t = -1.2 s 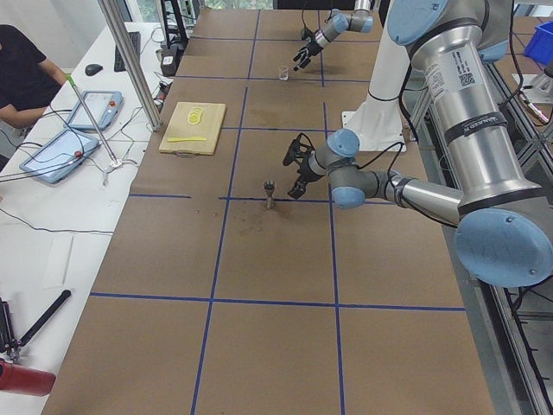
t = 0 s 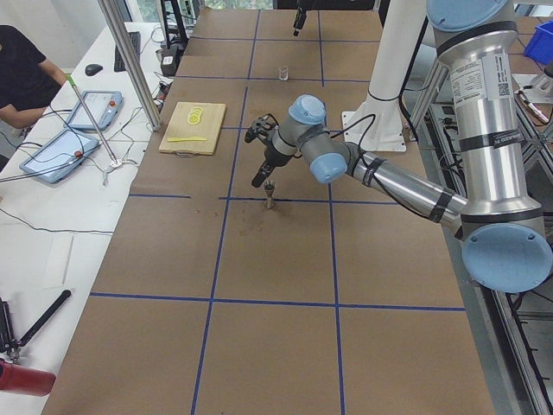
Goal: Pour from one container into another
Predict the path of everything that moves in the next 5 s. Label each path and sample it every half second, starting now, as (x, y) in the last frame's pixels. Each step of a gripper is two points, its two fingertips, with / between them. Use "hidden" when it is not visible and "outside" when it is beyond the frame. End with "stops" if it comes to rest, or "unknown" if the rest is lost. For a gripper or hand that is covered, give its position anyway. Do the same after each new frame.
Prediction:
robot's left gripper: (254, 186)/(267, 168) (218, 203)/(234, 184) (193, 246)/(211, 224) (206, 293)/(226, 268) (229, 307)/(241, 277) (237, 304)/(240, 273) (233, 303)/(237, 272) stops
robot's right gripper: (294, 37)/(294, 29) (279, 24)/(276, 15) (274, 13)/(270, 5) (280, 6)/outside (280, 9)/(277, 4) (280, 7)/(279, 2) (280, 4)/outside (276, 3)/outside stops

